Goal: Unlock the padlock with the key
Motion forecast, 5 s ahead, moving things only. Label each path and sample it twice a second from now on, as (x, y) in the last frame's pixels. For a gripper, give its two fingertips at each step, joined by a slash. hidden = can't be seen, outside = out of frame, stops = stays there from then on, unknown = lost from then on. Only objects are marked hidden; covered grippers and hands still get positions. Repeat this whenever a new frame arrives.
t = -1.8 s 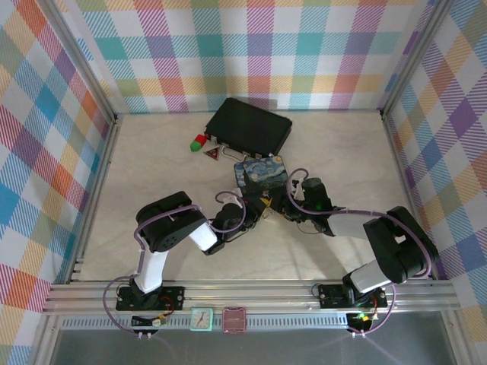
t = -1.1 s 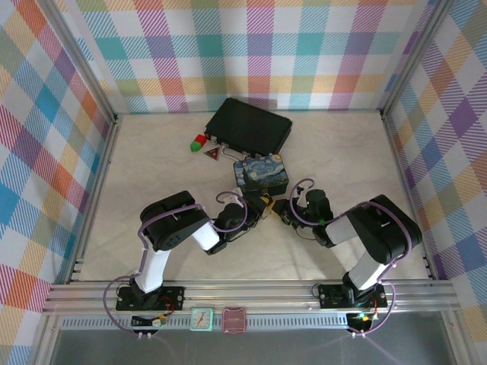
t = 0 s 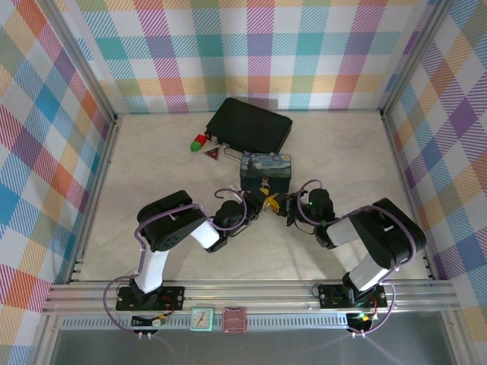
Starry Night tin box: (266, 173) (262, 169) (261, 169) (266, 177) (266, 178) (266, 179) (262, 180) (242, 178) (222, 176) stops
small black padlock: (264, 192) (258, 187) (257, 188) (265, 199) (265, 202) (264, 205) (260, 207) (245, 205) (229, 203) stops
small keys on ring: (270, 203) (265, 197) (264, 198) (271, 210) (269, 212) (268, 215) (263, 216) (248, 215) (232, 214) stops
robot's left gripper: (268, 193)/(268, 192) (256, 180)/(256, 179) (259, 188)/(259, 188) (268, 203)/(269, 202) (261, 213)/(265, 206) (240, 211)/(250, 200) (224, 200)/(234, 189) (215, 207)/(225, 196) (199, 211)/(210, 200) (213, 208)/(225, 202) (224, 197)/(235, 194)
robot's right gripper: (269, 198)/(269, 199) (259, 184)/(259, 184) (261, 190)/(261, 201) (272, 199)/(282, 208) (281, 204)/(294, 209) (260, 210)/(275, 208) (257, 209)/(271, 205) (252, 211)/(259, 207) (219, 207)/(232, 199) (243, 201)/(261, 196) (258, 197)/(276, 194)

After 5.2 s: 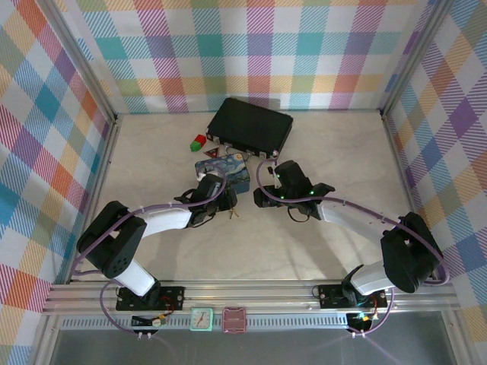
Starry Night tin box: (223, 176) (221, 173) (217, 171) (215, 169) (215, 168) (215, 168) (215, 167) (215, 165) (212, 160) (209, 154) (216, 156)
small black padlock: (231, 202) (231, 200) (232, 196) (233, 191) (231, 188) (231, 188) (231, 186) (230, 183) (224, 175) (218, 167) (223, 168)
small keys on ring: (233, 213) (235, 210) (238, 207) (239, 201) (239, 196) (239, 195) (239, 195) (238, 192) (233, 185) (228, 177) (233, 179)
robot's left gripper: (219, 199)/(232, 196) (225, 199)/(233, 197) (232, 195)/(234, 194) (234, 190)/(235, 188) (235, 188)/(235, 187) (235, 188)/(236, 186) (236, 186)/(236, 185) (236, 185)/(236, 184) (233, 178)/(234, 177) (223, 166)/(224, 165) (227, 168)/(228, 167)
robot's right gripper: (258, 196)/(276, 193) (253, 192)/(271, 189) (252, 198)/(269, 196) (246, 197)/(255, 197) (238, 194)/(243, 195) (238, 193)/(242, 194) (236, 194)/(238, 195) (237, 194)/(238, 195) (235, 186)/(235, 187) (226, 174)/(226, 174) (231, 173)/(230, 177)

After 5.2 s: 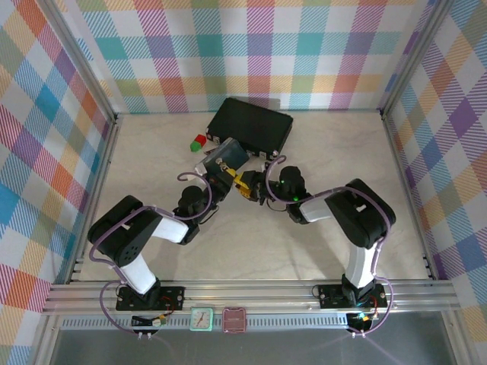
Starry Night tin box: (222, 160) (235, 168) (249, 182) (249, 182) (248, 182) stops
small black padlock: (228, 171) (241, 182) (248, 206) (248, 208) (247, 209) (246, 209) (243, 208) (241, 207) (249, 204) (282, 200) (310, 197)
small keys on ring: (238, 182) (246, 192) (253, 217) (254, 217) (251, 219) (249, 219) (247, 217) (244, 215) (252, 214) (284, 210) (310, 208)
robot's left gripper: (233, 173)/(234, 172) (245, 184)/(246, 183) (251, 209)/(254, 207) (229, 208)/(241, 197) (197, 190)/(210, 176) (200, 189)/(212, 175) (208, 177)/(221, 166) (217, 180)/(228, 171) (212, 180)/(223, 170) (172, 174)/(192, 161) (139, 178)/(164, 164)
robot's right gripper: (236, 178)/(237, 184) (258, 188)/(267, 192) (272, 194)/(283, 196) (262, 211)/(273, 209) (245, 216)/(255, 209) (253, 214)/(254, 213) (250, 214)/(250, 212) (239, 208)/(240, 206) (239, 210)/(239, 209) (286, 189)/(287, 188) (309, 203)/(310, 203)

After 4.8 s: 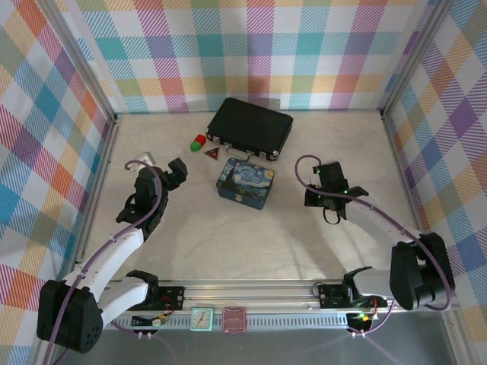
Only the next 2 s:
robot's left gripper: (151, 175)/(175, 162) (132, 184)/(158, 170) (130, 186)/(157, 175) (138, 186)/(164, 177) (146, 186)/(172, 180)
robot's right gripper: (309, 195)/(310, 195) (303, 204)/(310, 206) (321, 176)/(338, 179) (322, 177)/(347, 178) (324, 175)/(349, 177)

